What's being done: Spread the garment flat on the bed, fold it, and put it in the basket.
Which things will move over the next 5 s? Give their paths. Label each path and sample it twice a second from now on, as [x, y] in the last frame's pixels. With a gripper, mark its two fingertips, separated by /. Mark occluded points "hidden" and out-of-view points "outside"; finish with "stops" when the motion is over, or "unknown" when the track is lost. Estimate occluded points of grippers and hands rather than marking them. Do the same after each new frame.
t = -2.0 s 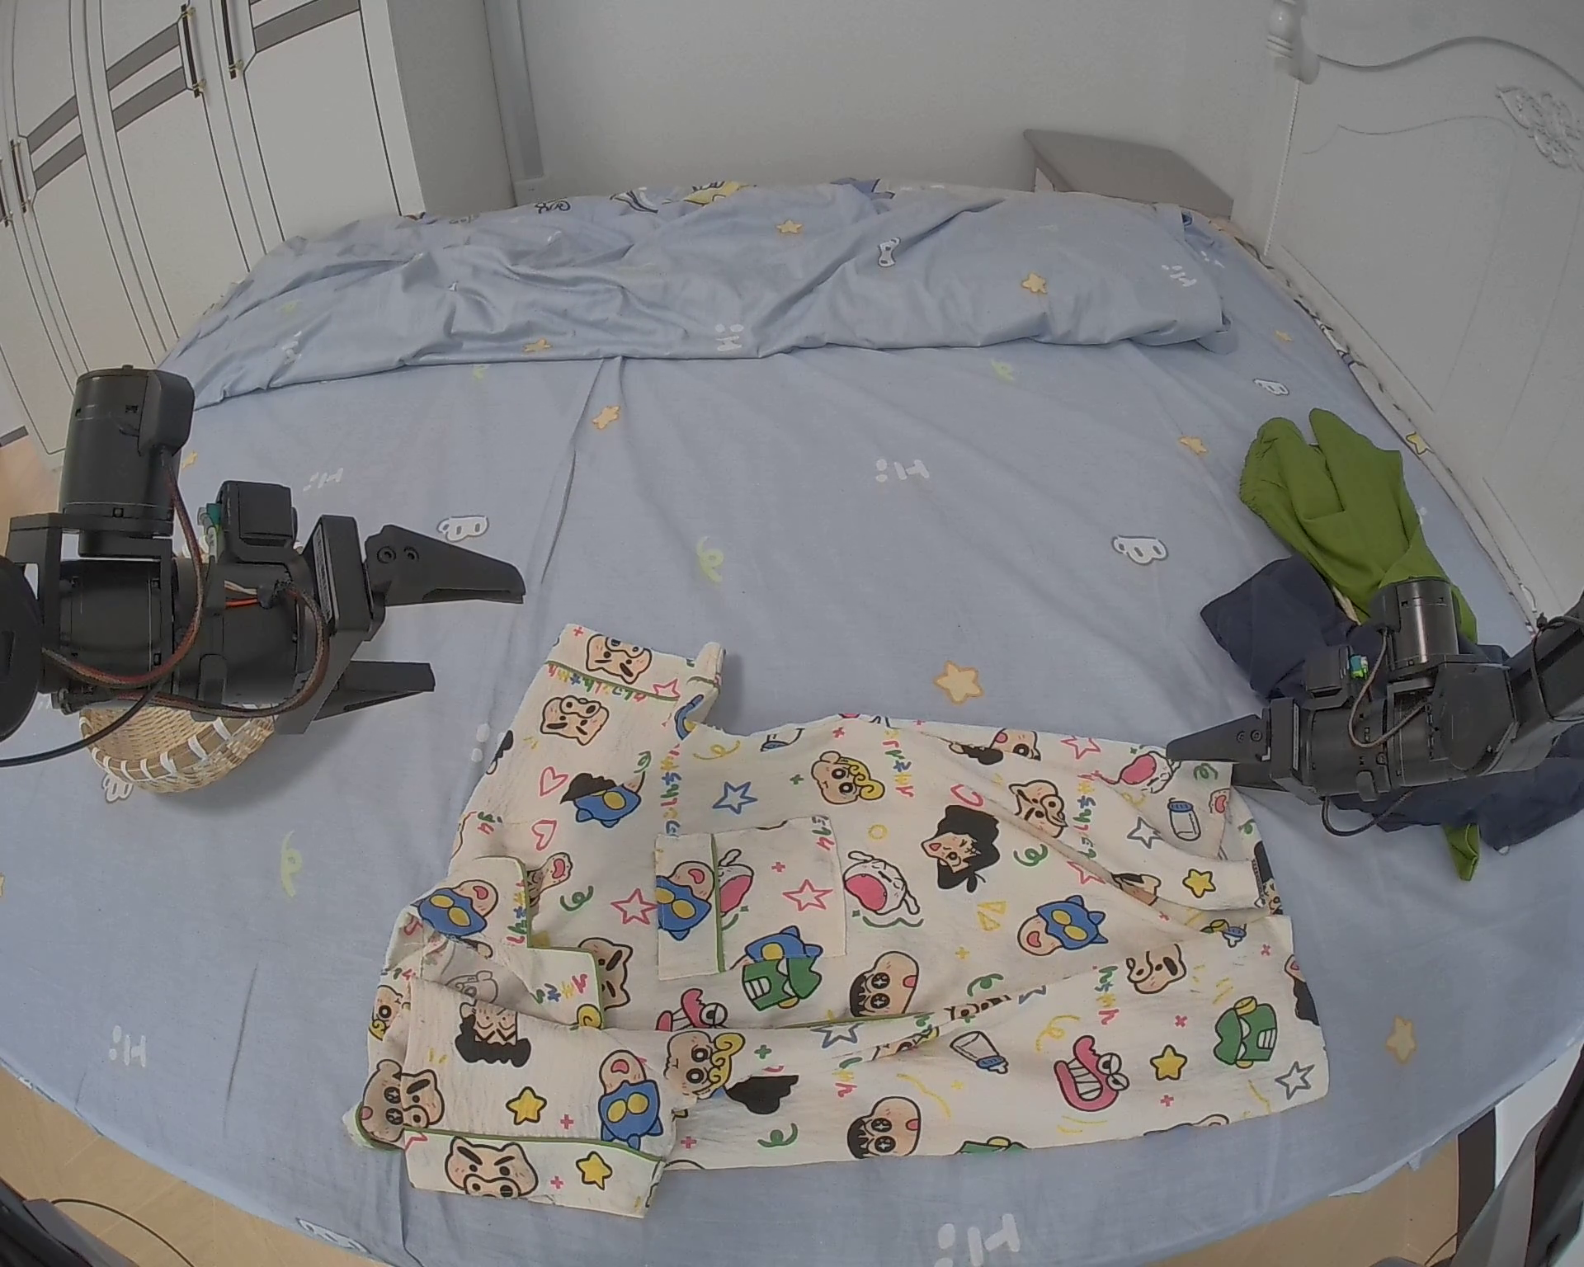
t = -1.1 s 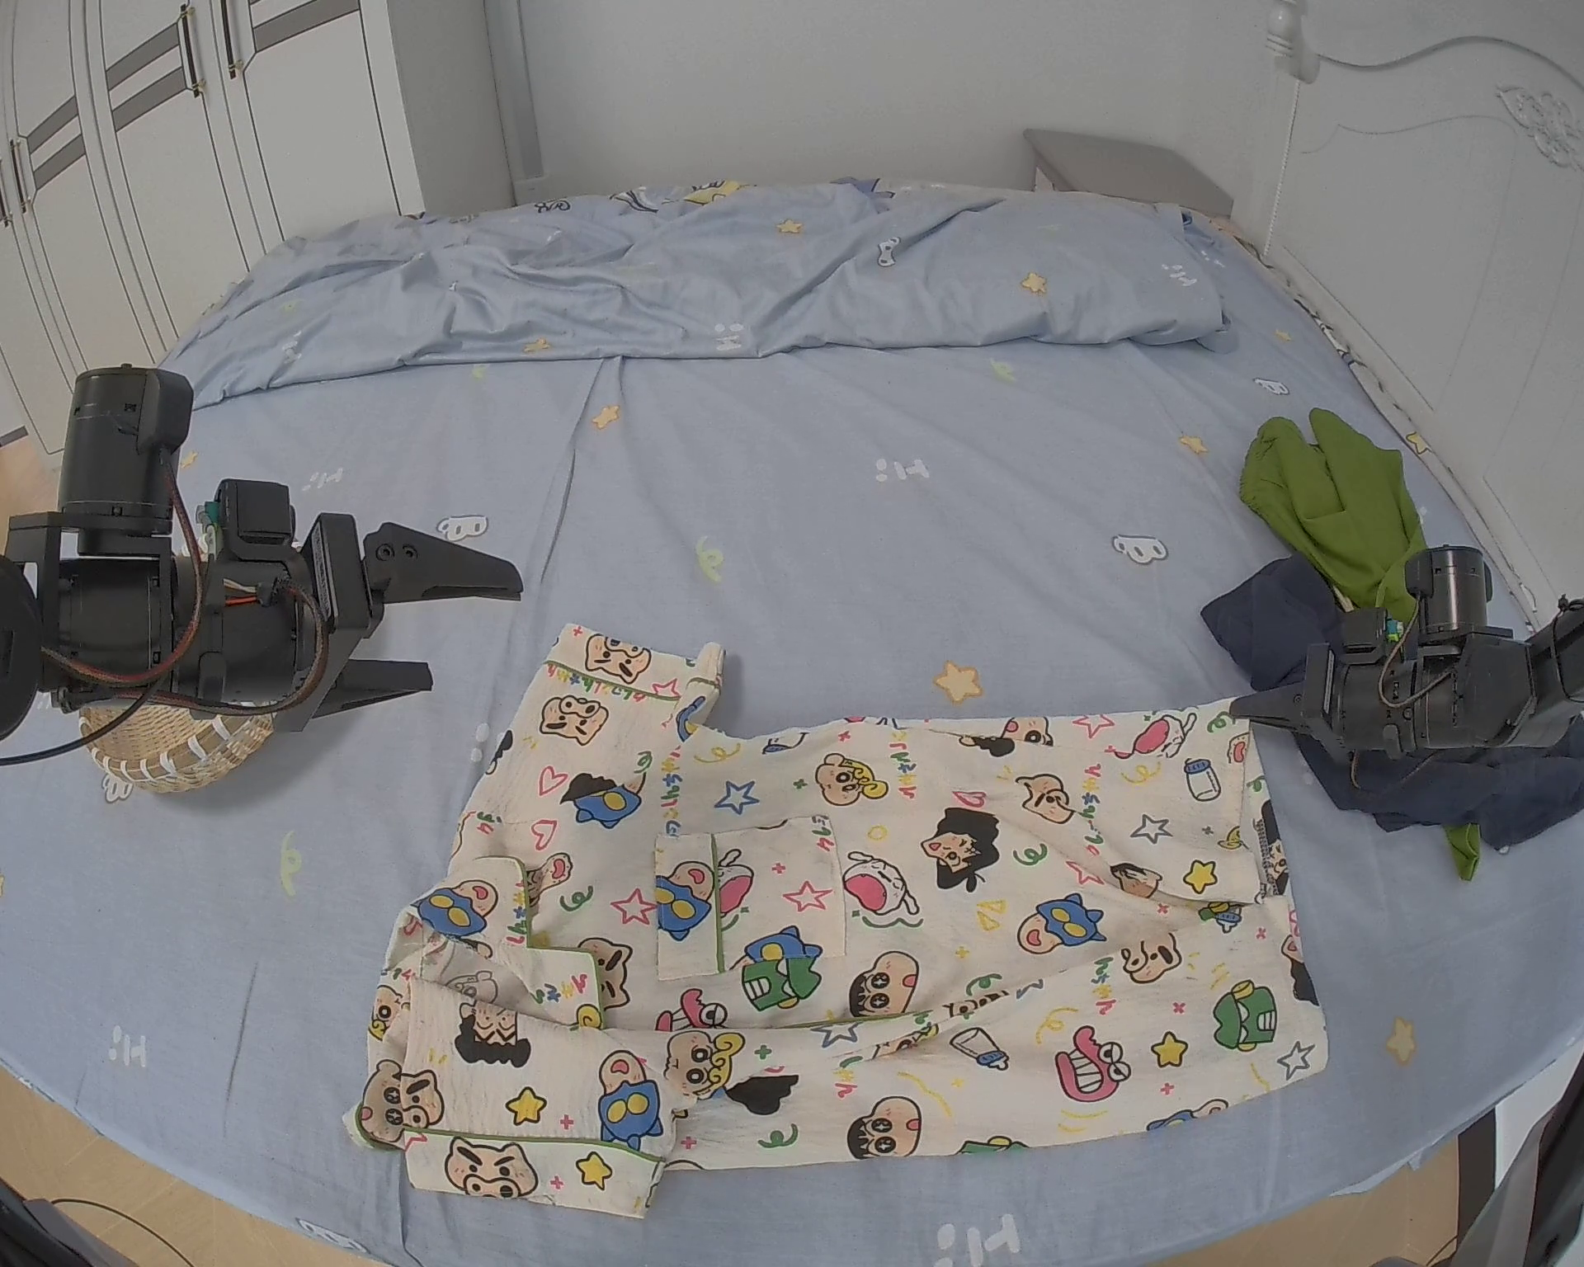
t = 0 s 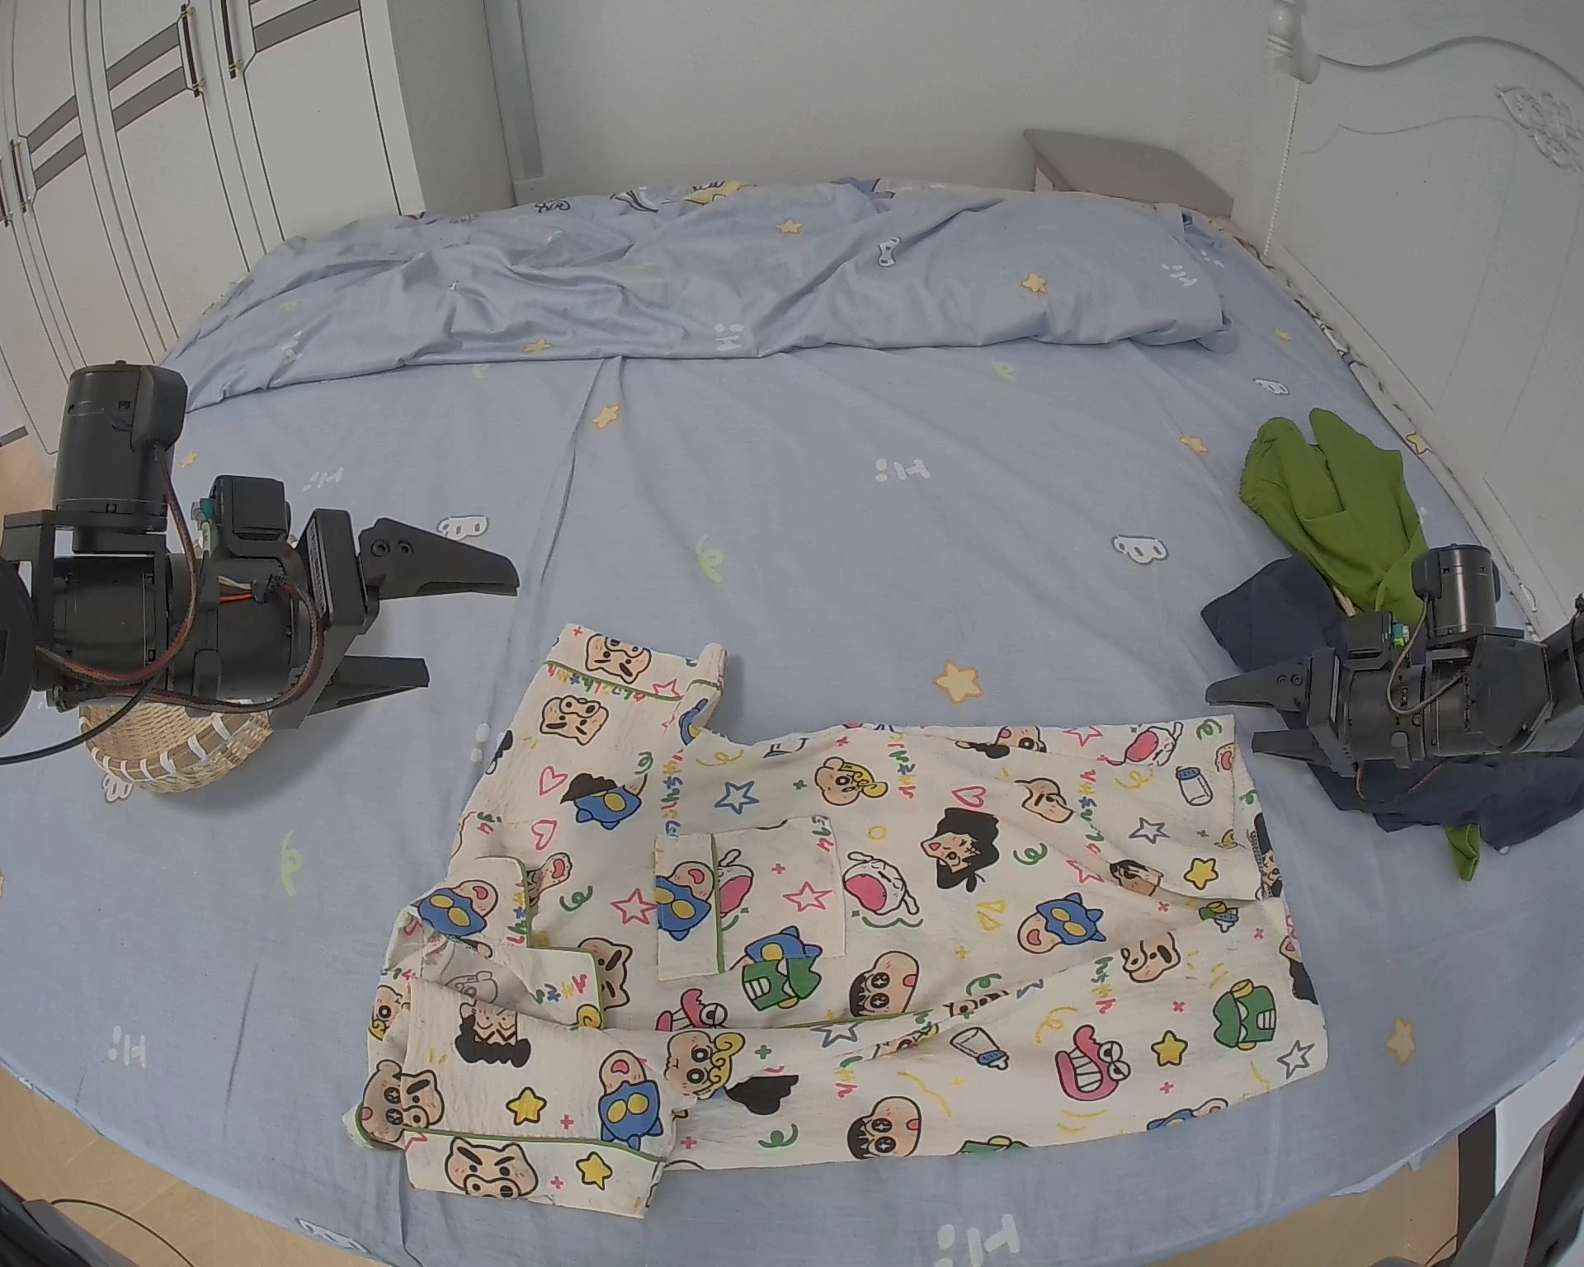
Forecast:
robot's left gripper: [420, 664]/[503, 572] [421, 665]/[503, 573] [421, 665]/[504, 573] [421, 664]/[503, 571] [420, 663]/[502, 570] [419, 662]/[501, 569] [418, 661]/[500, 569] [416, 661]/[497, 568] [415, 661]/[497, 568] [432, 634]/[511, 543] [442, 700]/[514, 653]
robot's right gripper: [1204, 700]/[1248, 745] [1187, 723]/[1233, 763] [1183, 741]/[1230, 780] [1175, 750]/[1222, 788] [1185, 765]/[1208, 783] [1204, 755]/[1206, 757] [1209, 715]/[1212, 717] [1207, 709]/[1210, 711] [1208, 672]/[1255, 714] [1217, 652]/[1263, 696] [1207, 653]/[1254, 696]

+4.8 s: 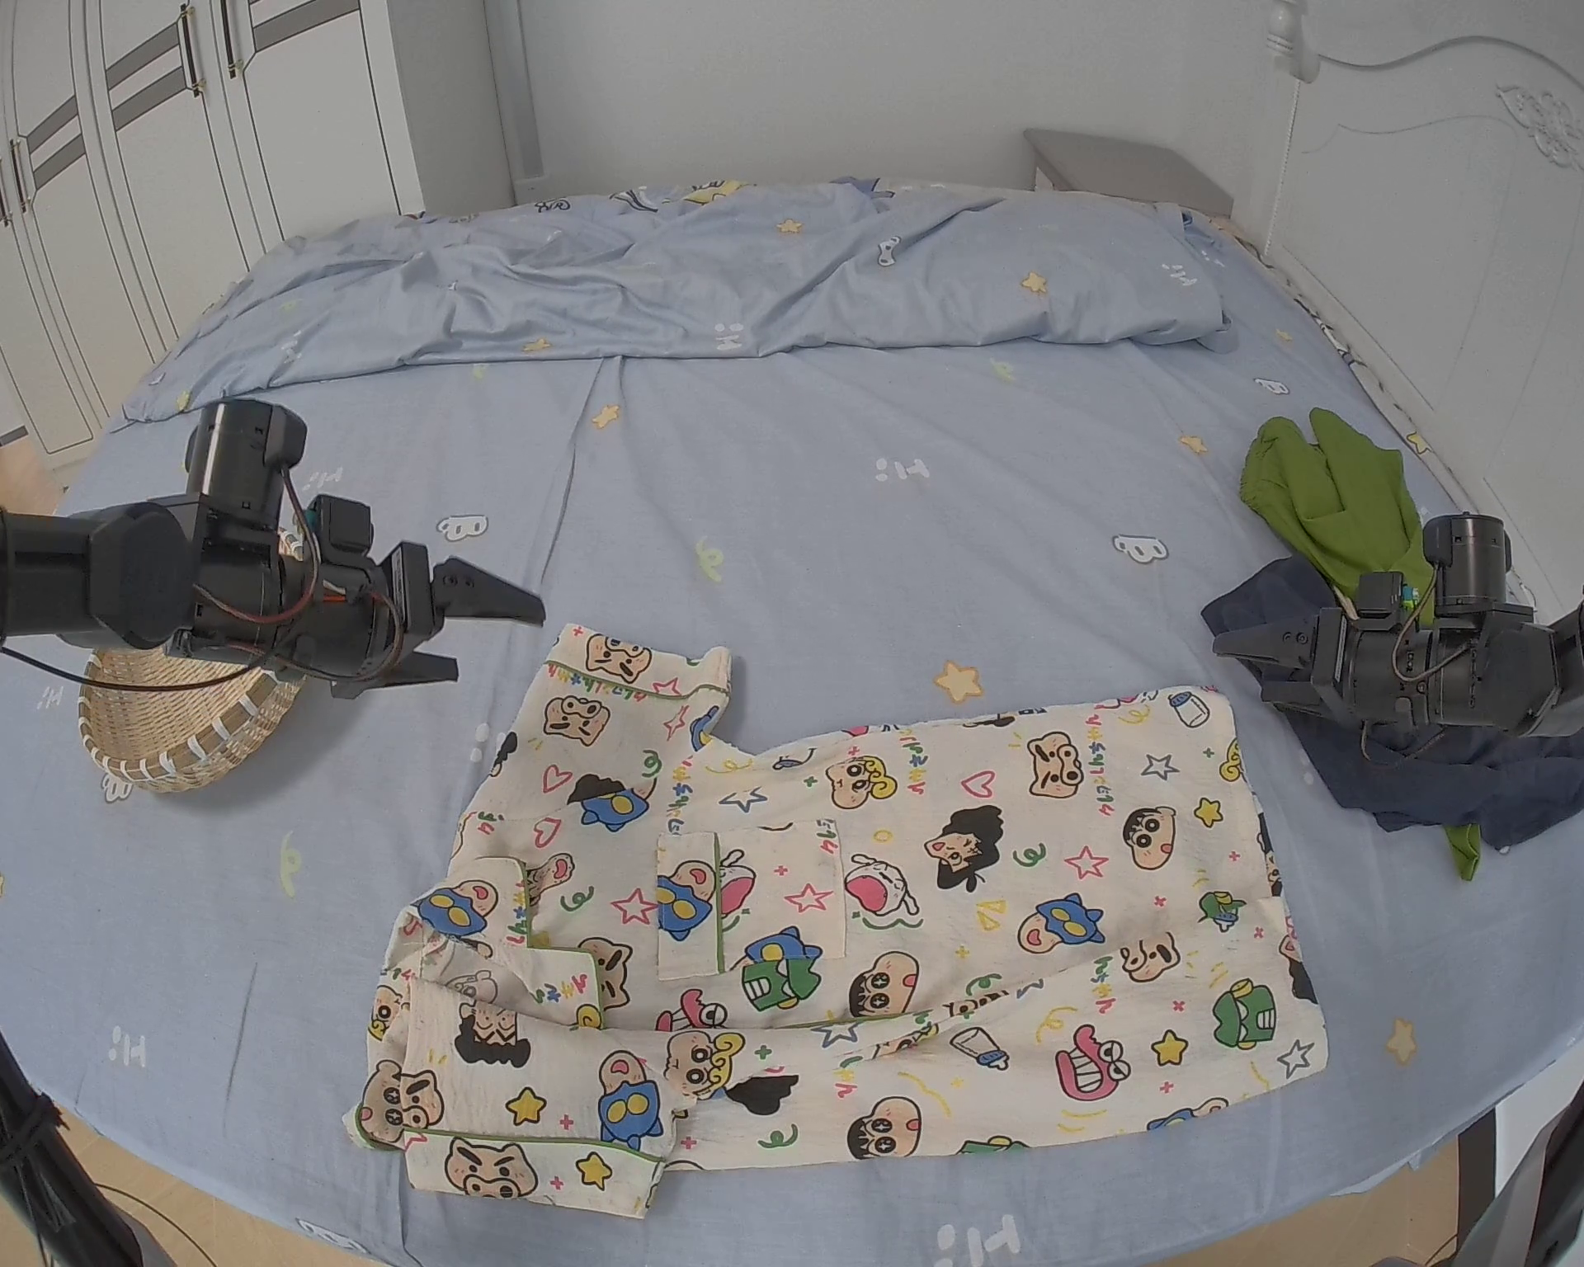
robot's left gripper: [449, 664]/[529, 609] [459, 725]/[530, 679] [495, 743]/[570, 701] [503, 756]/[579, 716] [492, 753]/[570, 714] [503, 761]/[580, 723] [531, 756]/[552, 745] [525, 743]/[529, 741] stops
robot's right gripper: [1213, 651]/[1259, 695] [1207, 653]/[1253, 695] [1206, 656]/[1252, 697] [1205, 658]/[1251, 699] [1200, 662]/[1247, 702] [1198, 664]/[1246, 704] [1197, 666]/[1245, 705] [1185, 699]/[1235, 729] [1172, 711]/[1225, 733] [1174, 692]/[1229, 715] [1161, 685]/[1215, 713]

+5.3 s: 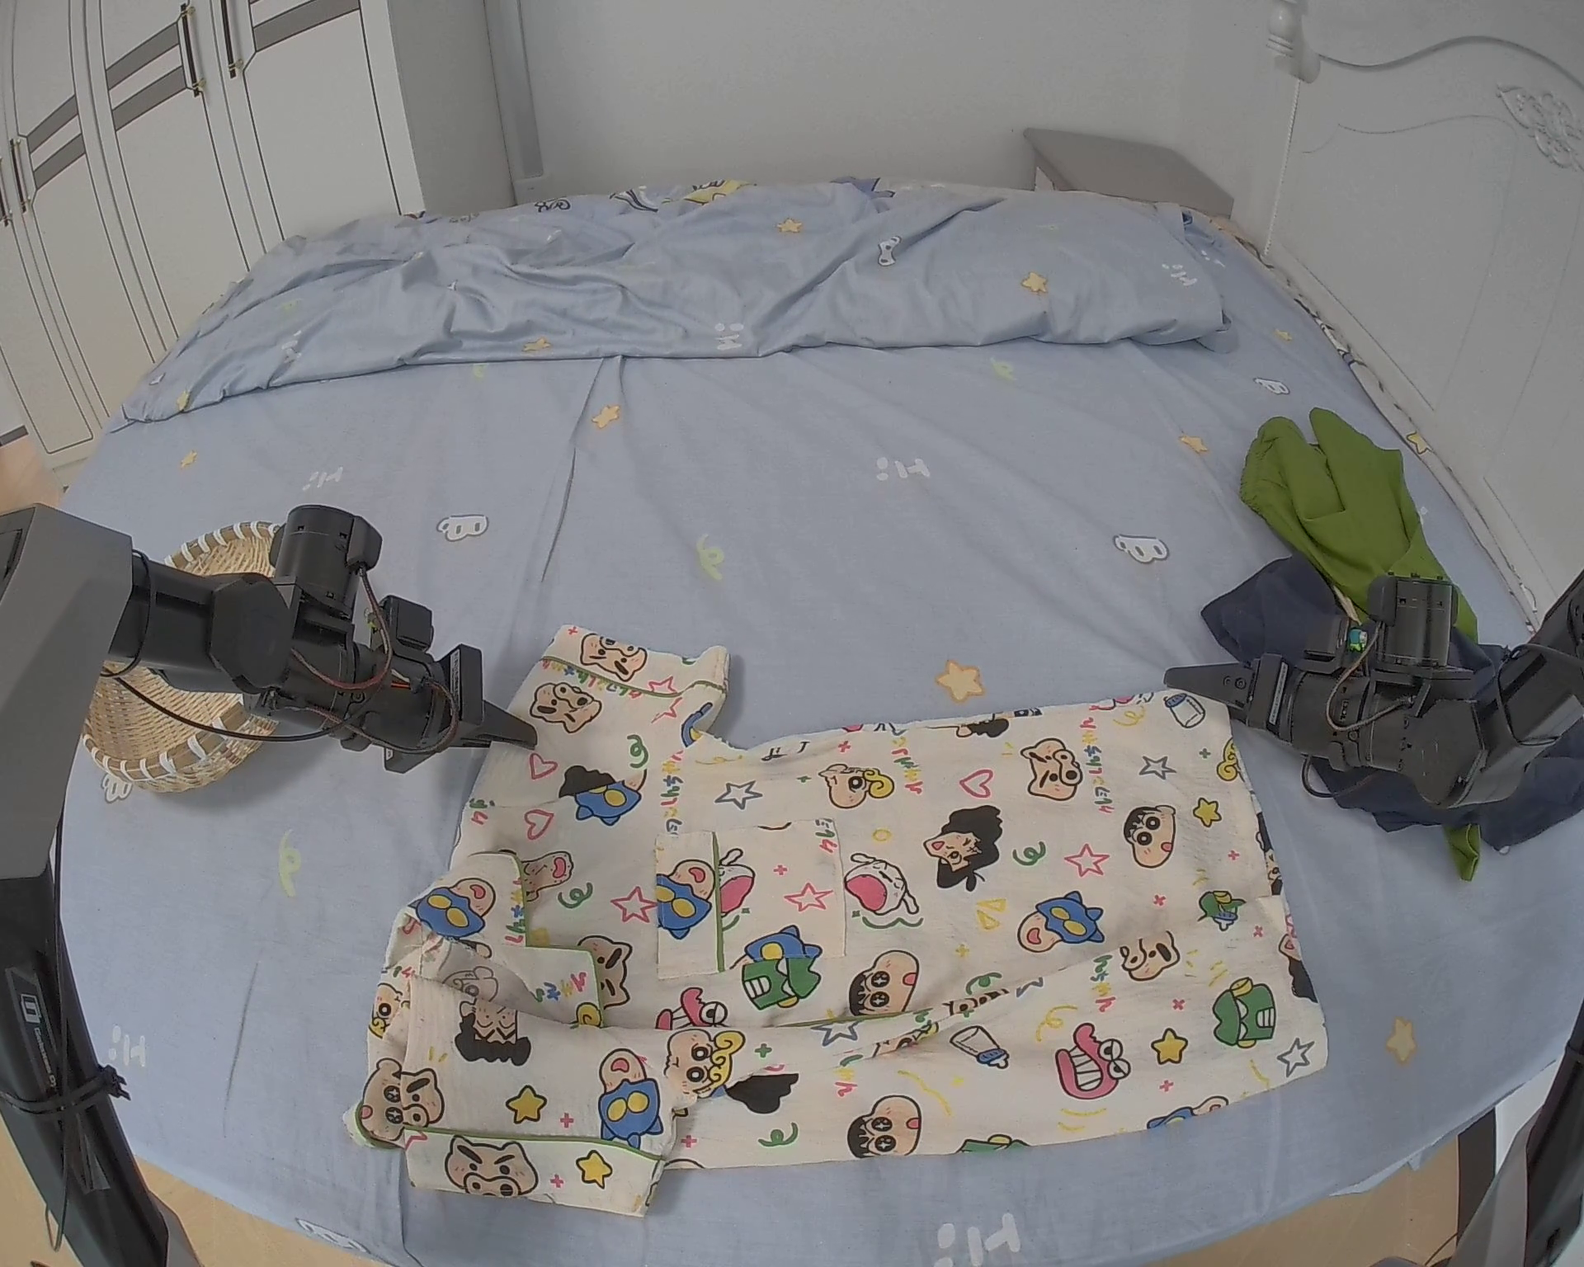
cream cartoon-print pajama top: [844, 933] [843, 933] [842, 933] [841, 933] [841, 933] [841, 933] [841, 933] [841, 934] [841, 940] [837, 964] [833, 988]
robot's left gripper: [521, 735]/[525, 733] [520, 733]/[524, 731] [517, 730]/[521, 727] [517, 727]/[521, 725] [517, 726]/[521, 723] [516, 724]/[521, 722] [517, 725]/[521, 722] [518, 725]/[522, 722] [512, 748]/[516, 745] [489, 814]/[493, 812] [469, 870]/[473, 868]
robot's right gripper: [1161, 685]/[1215, 714] [1186, 706]/[1189, 708] [1185, 707]/[1188, 709] [1183, 698]/[1186, 701] [1159, 666]/[1208, 701] [1155, 660]/[1203, 697] [1182, 666]/[1185, 668] [1175, 683]/[1178, 685] [1184, 684]/[1187, 686] [1240, 736]/[1242, 740] [1260, 792]/[1262, 795]

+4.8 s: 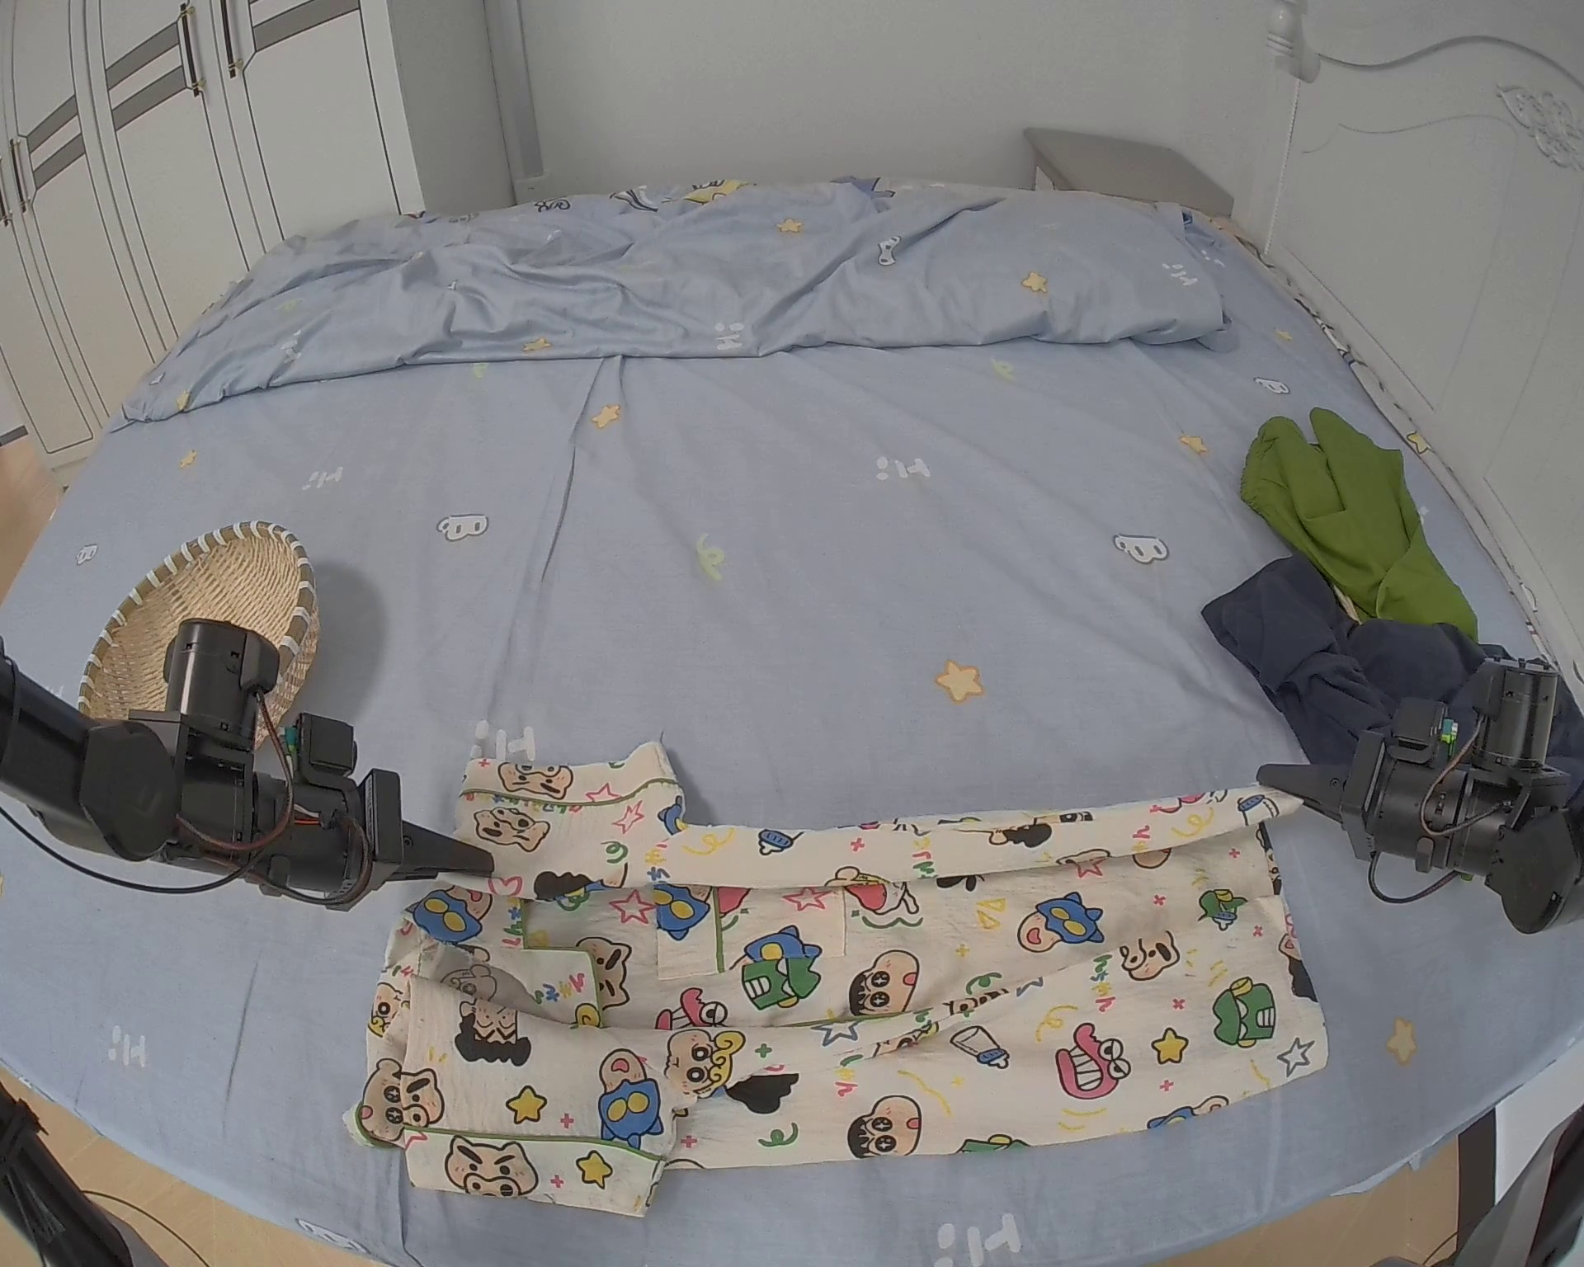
robot's left gripper: [478, 859]/[482, 856] [459, 913]/[462, 911] [455, 911]/[458, 910] [460, 912]/[463, 910] [423, 917]/[486, 883] [387, 834]/[441, 782] [492, 770]/[570, 695] [506, 781]/[590, 708] [505, 782]/[588, 709] [500, 777]/[583, 704] [487, 725]/[568, 635]
robot's right gripper: [1255, 777]/[1257, 780] [1269, 810]/[1271, 813] [1267, 814]/[1269, 816] [1255, 827]/[1258, 829] [1239, 810]/[1271, 847] [1258, 765]/[1289, 801] [1197, 791]/[1239, 794] [1159, 838]/[1221, 835] [1155, 907]/[1223, 897] [1219, 912]/[1283, 899] [1224, 851]/[1285, 842]

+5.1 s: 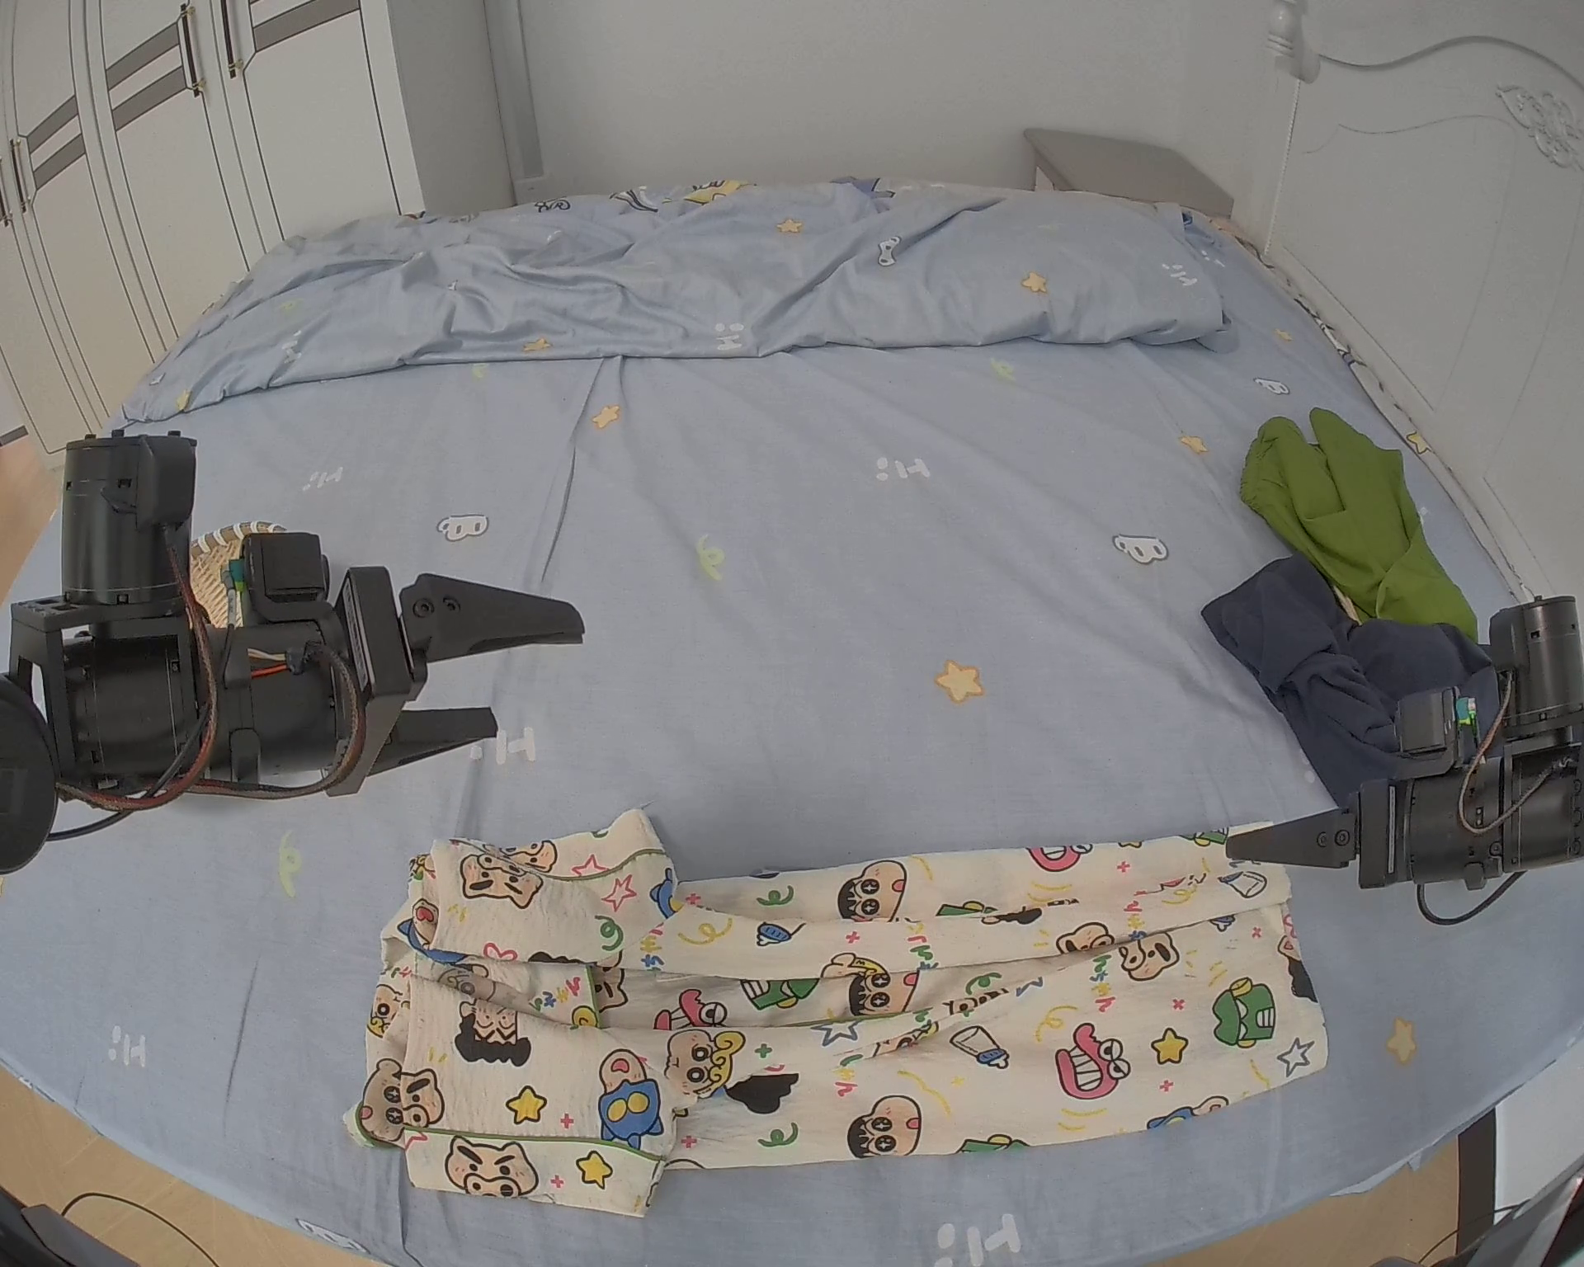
cream cartoon-print pajama top: [829, 1005] [830, 1034] [831, 1062] [832, 1091] stops
robot's left gripper: [487, 713]/[565, 617] [489, 715]/[566, 617] [509, 745]/[594, 667] [593, 839]/[699, 918] [718, 888]/[826, 981] [719, 949]/[823, 1038] [700, 994]/[804, 1087] [699, 1078]/[795, 1185] [702, 1105]/[794, 1217] stops
robot's right gripper: [1225, 850]/[1286, 842] [1226, 847]/[1287, 840] [1228, 847]/[1289, 839] [1224, 857]/[1286, 844] [1234, 856]/[1293, 835] [1237, 855]/[1296, 833] [1228, 864]/[1287, 839] [1228, 859]/[1287, 834] [1193, 943]/[1266, 905] [1129, 988]/[1213, 952] [1147, 1052]/[1233, 1015]

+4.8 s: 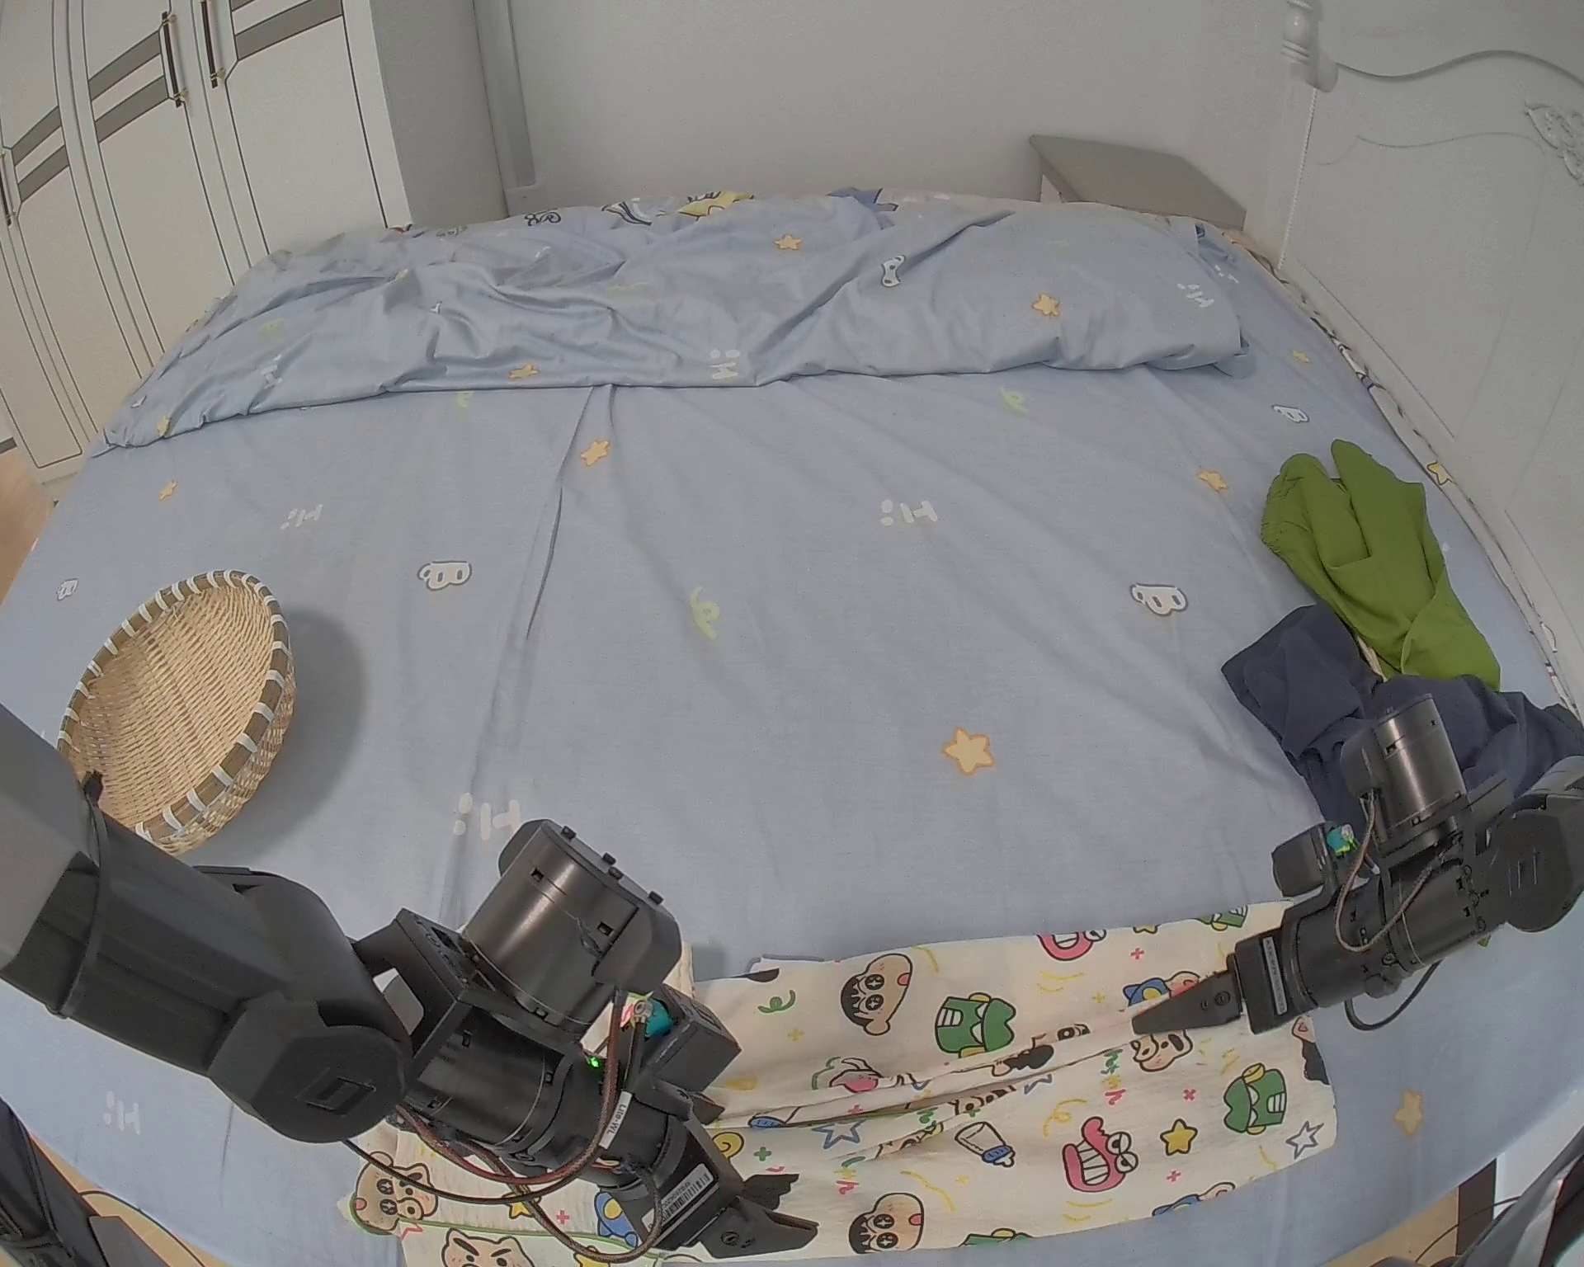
robot's left gripper: [710, 1111]/[802, 1226] [710, 1109]/[802, 1223] [709, 1102]/[802, 1218] [710, 1098]/[803, 1216] [709, 1089]/[803, 1208] [710, 1076]/[807, 1196] [650, 972]/[775, 1054] [460, 958]/[567, 918] [403, 957]/[502, 929] [420, 988]/[519, 968] [443, 1014]/[543, 997]
robot's right gripper: [1130, 1025]/[1215, 991] [1178, 1082]/[1262, 1042] [1234, 1064]/[1312, 1018] [1175, 958]/[1256, 925] [1188, 1081]/[1269, 1041] [1234, 1113]/[1313, 1075] [1295, 996]/[1368, 957] [1304, 917]/[1373, 873] [1308, 929]/[1377, 880] stops

